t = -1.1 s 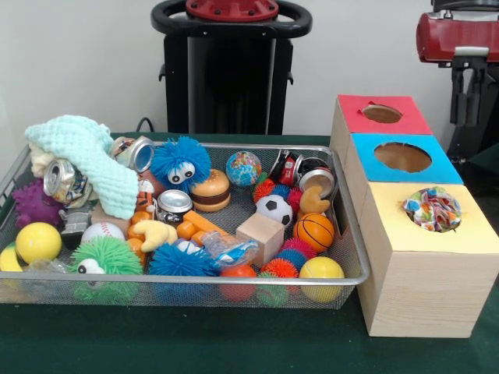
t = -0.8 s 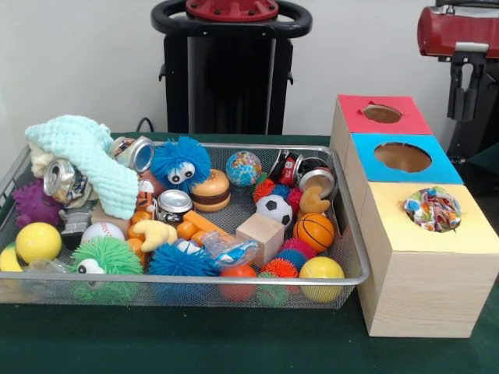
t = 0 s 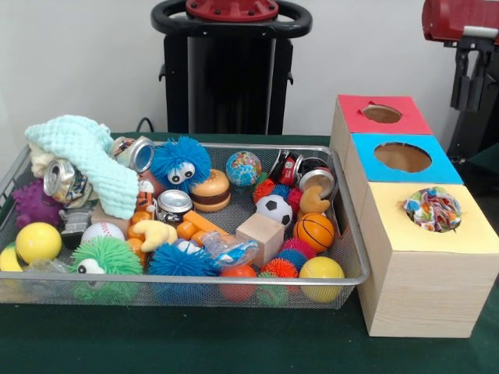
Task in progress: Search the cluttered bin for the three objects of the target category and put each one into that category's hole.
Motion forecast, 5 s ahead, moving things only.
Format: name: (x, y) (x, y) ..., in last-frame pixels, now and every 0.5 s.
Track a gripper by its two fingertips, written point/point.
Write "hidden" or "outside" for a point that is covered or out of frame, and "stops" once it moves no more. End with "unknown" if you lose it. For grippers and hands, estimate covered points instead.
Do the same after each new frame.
gripper: (459, 108)/(459, 108) (458, 118)/(458, 118) (448, 120)/(448, 120) (431, 126)/(431, 126) (402, 151)/(402, 151) (400, 159)/(400, 159) (407, 161)/(407, 161) (409, 161)/(409, 161) (414, 162)/(414, 162) (421, 173)/(421, 173) (425, 182)/(425, 182)

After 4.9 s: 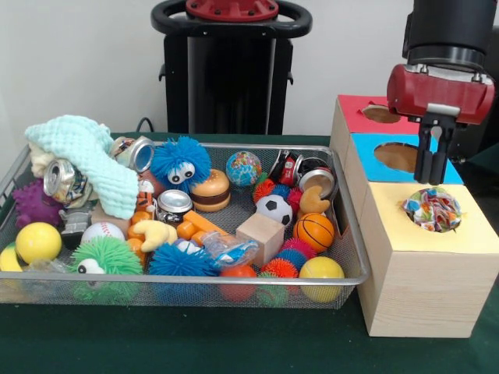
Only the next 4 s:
gripper: (423, 180)/(423, 180) (435, 185)/(435, 185) (445, 179)/(445, 179) (443, 175)/(443, 175) (435, 175)/(435, 175) (431, 175)/(431, 175) (426, 176)/(426, 176) (421, 176)/(421, 176) (419, 177)/(419, 177)

